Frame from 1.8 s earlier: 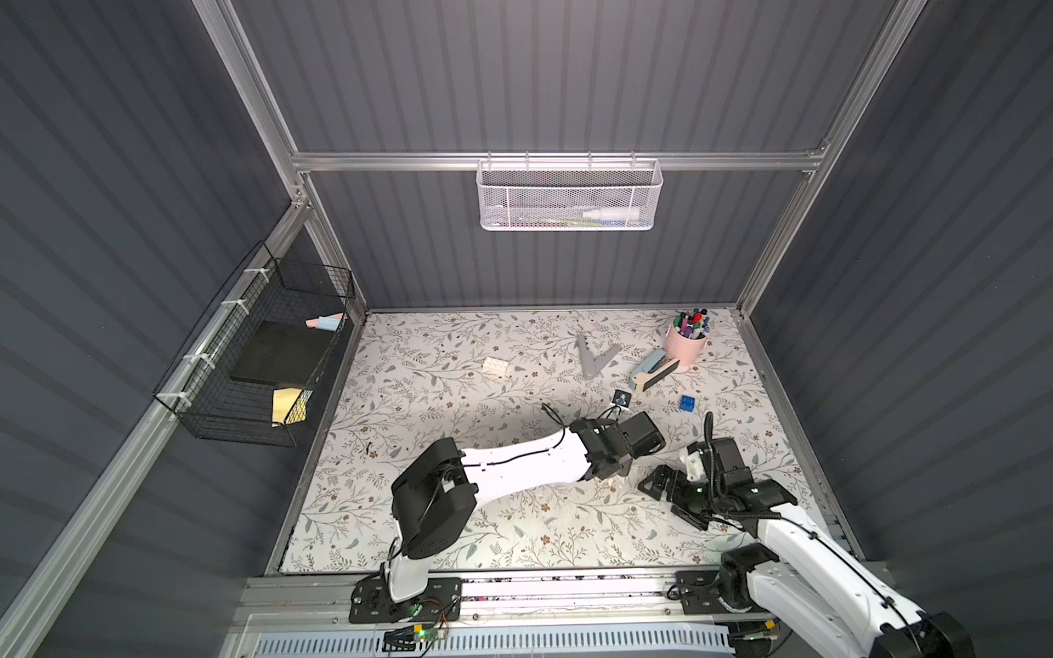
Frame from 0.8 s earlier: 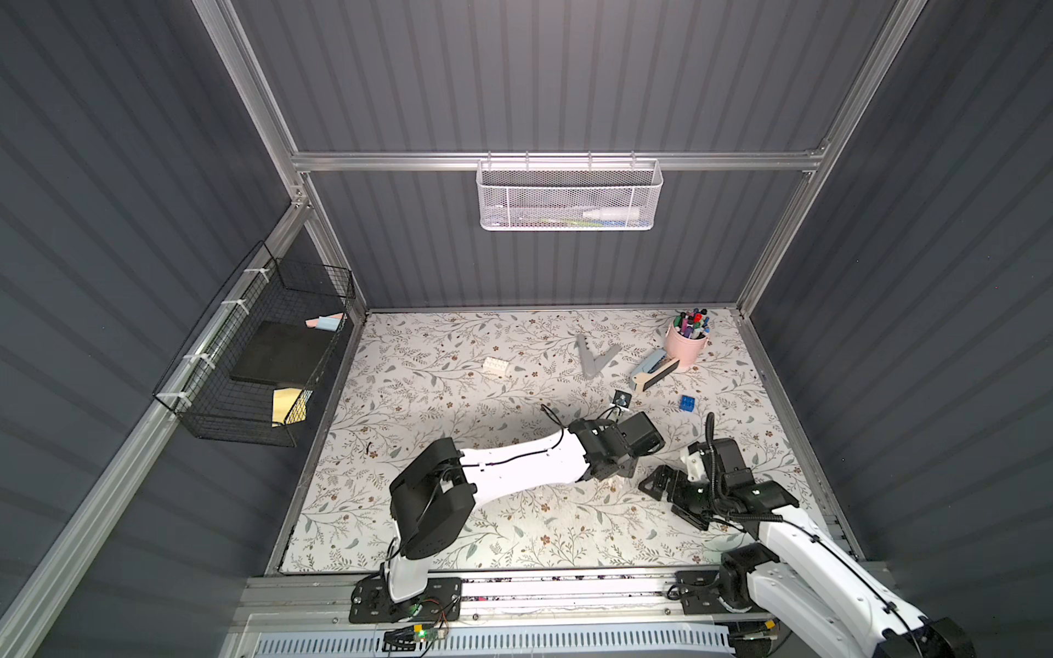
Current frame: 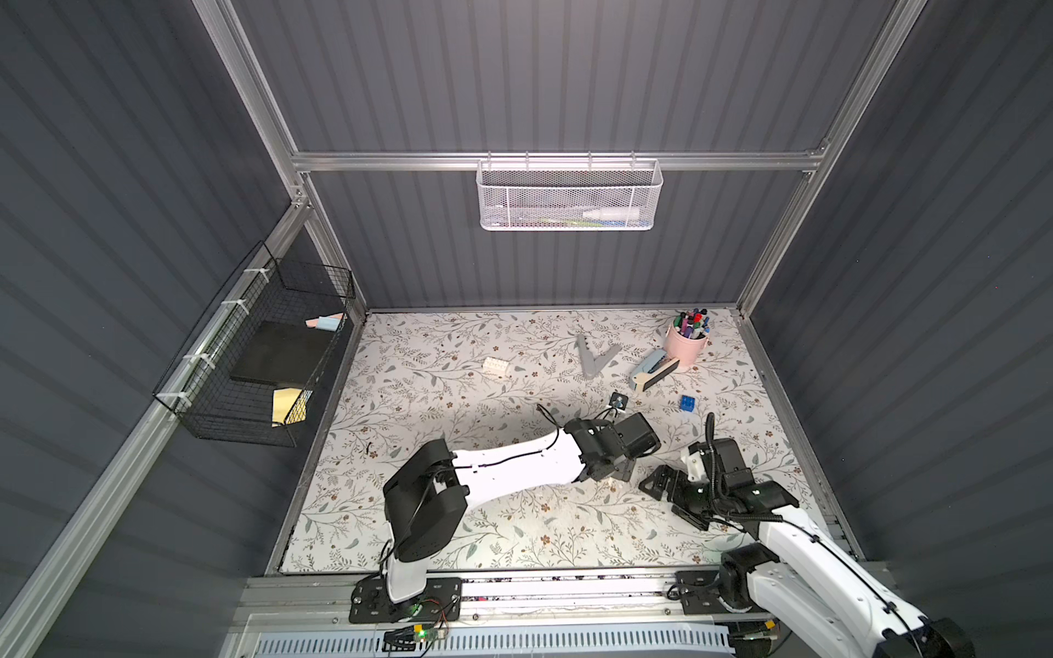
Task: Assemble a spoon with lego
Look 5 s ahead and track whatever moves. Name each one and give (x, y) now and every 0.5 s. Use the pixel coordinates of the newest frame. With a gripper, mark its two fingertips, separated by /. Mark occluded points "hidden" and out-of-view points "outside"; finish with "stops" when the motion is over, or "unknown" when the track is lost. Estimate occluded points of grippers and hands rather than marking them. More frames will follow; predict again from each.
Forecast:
red lego brick: hidden hidden hidden hidden hidden (711, 462) (711, 462) (708, 462) (701, 463) (694, 466) (688, 458)
robot's left gripper: (583, 441)/(621, 457) (579, 437)/(618, 455) (580, 433)/(619, 451) (578, 420)/(623, 437) (526, 454)/(572, 467) (522, 487)/(563, 497) (531, 495)/(570, 504) stops
robot's right gripper: (640, 486)/(671, 508) (640, 487)/(671, 509) (640, 487)/(672, 509) (653, 482)/(686, 506) (689, 450)/(727, 479) (688, 453)/(721, 473) (687, 450)/(714, 466) (691, 446)/(722, 463) (682, 453)/(707, 466) (681, 461)/(702, 471) (684, 462)/(698, 468)

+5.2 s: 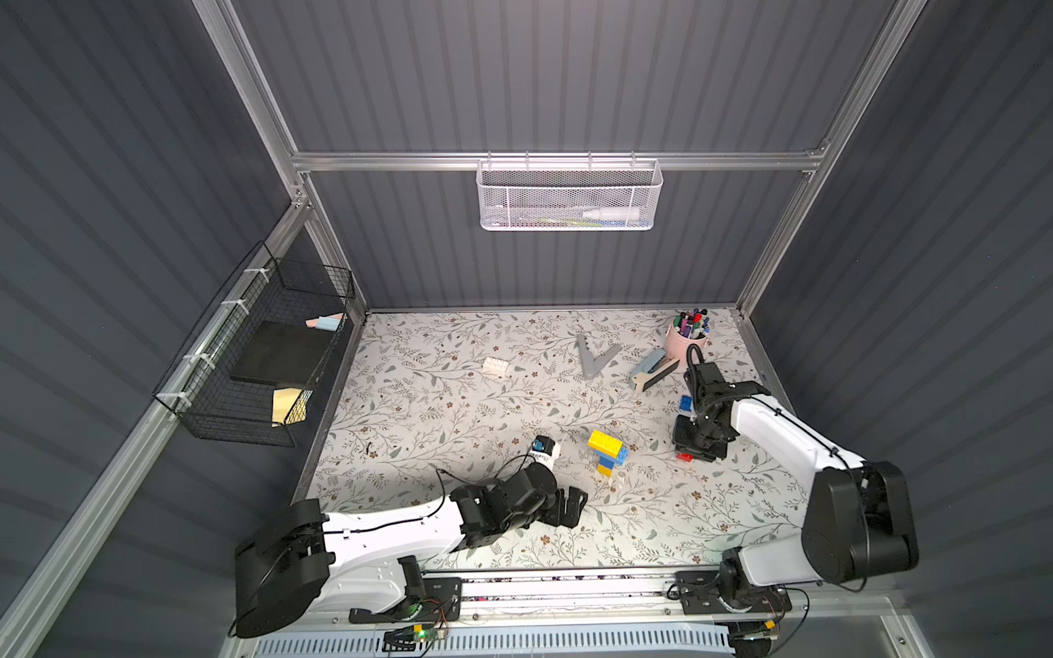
robot's left gripper: (546, 485)/(585, 496) (550, 435)/(590, 440) (558, 439)/(598, 447) (563, 438)/(602, 447) stops
robot's right gripper: (676, 451)/(691, 456) (644, 442)/(658, 440) (626, 460)/(637, 452) stops

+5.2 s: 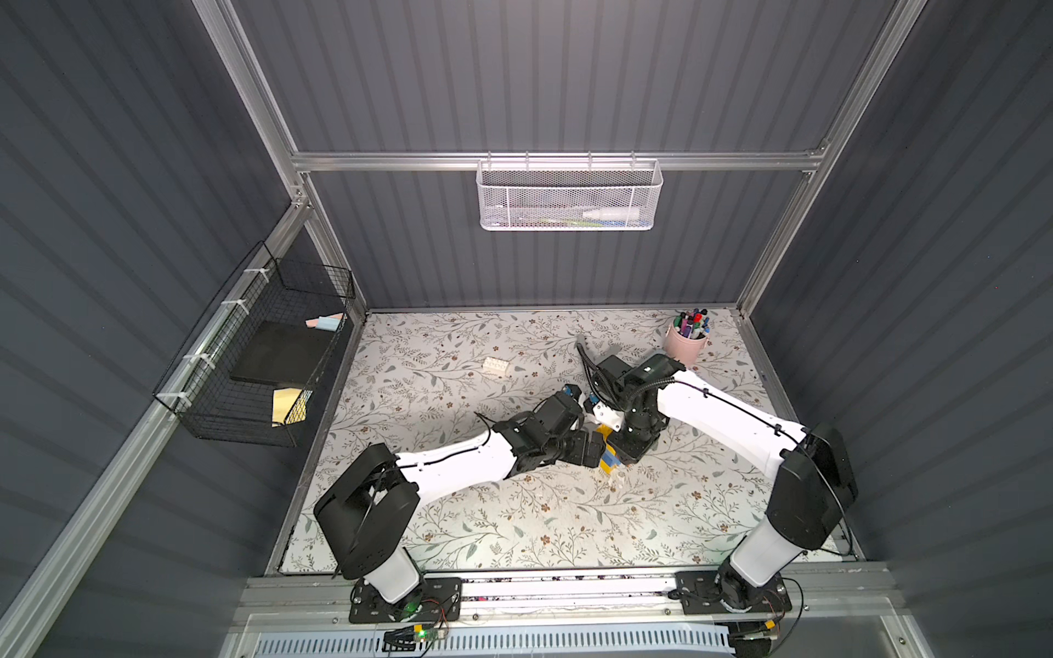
robot's left gripper: (568, 439)/(605, 448) (564, 441)/(602, 450) (563, 442)/(601, 450) (567, 440)/(604, 450) (563, 425)/(602, 435) (552, 430)/(592, 440) (548, 436)/(588, 446) stops
robot's right gripper: (622, 463)/(632, 452) (622, 464)/(631, 454) (621, 463)/(631, 453) (622, 457)/(632, 448) (659, 442)/(673, 439) (651, 466)/(665, 465) (645, 470)/(670, 471) (642, 469)/(664, 470) (647, 462)/(665, 464) (649, 464)/(663, 466) (642, 464)/(656, 464)

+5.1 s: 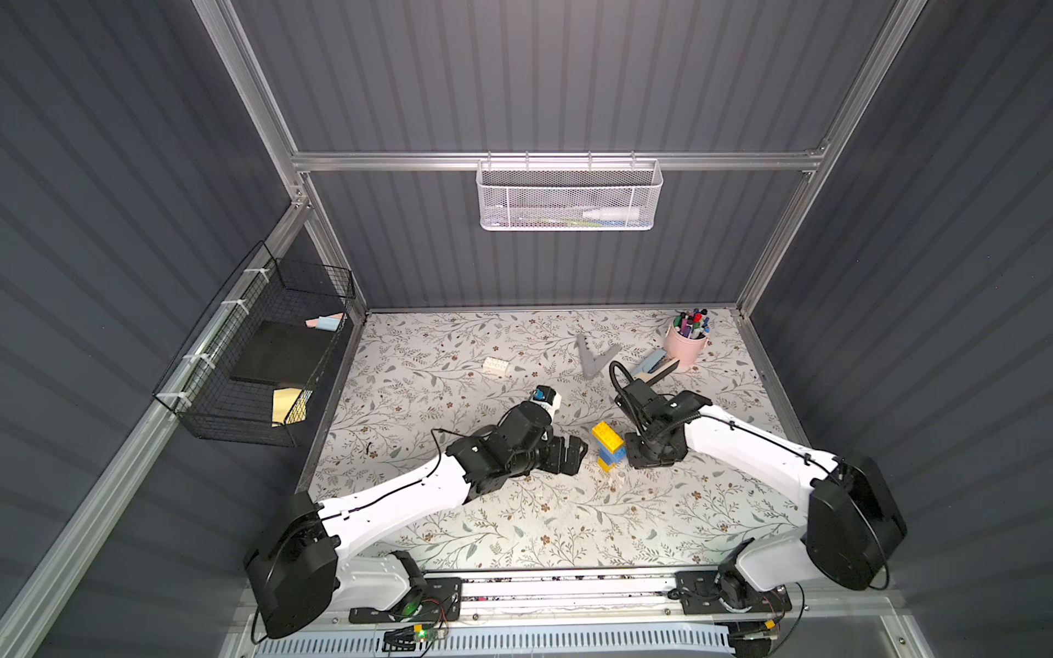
robot's right gripper: (636, 461)/(650, 459) (629, 464)/(643, 461) (620, 466)/(633, 462) (616, 463)/(629, 459) stops

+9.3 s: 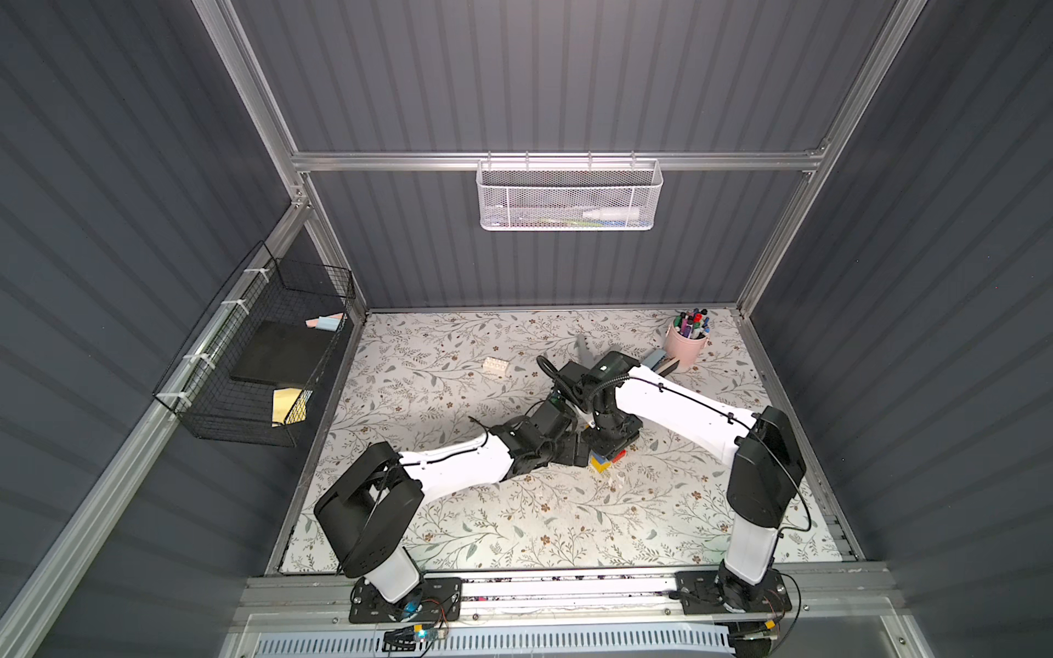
robot's left gripper: (553, 440)/(592, 447) (551, 442)/(590, 449) (549, 442)/(588, 449) (485, 403)/(524, 396) (468, 362)/(502, 360) (475, 360)/(508, 365) (482, 364)/(514, 370) (483, 365)/(510, 370) (484, 366)/(506, 370) (520, 356)/(544, 366) (573, 414)/(596, 434)
robot's right gripper: (607, 458)/(620, 447) (602, 461)/(618, 448) (597, 457)/(622, 439) (594, 427)/(633, 405) (610, 422)/(650, 411) (610, 420)/(649, 412) (610, 418)/(649, 410) (610, 418)/(650, 411) (611, 426)/(650, 419) (651, 437)/(692, 443) (655, 437)/(694, 452)

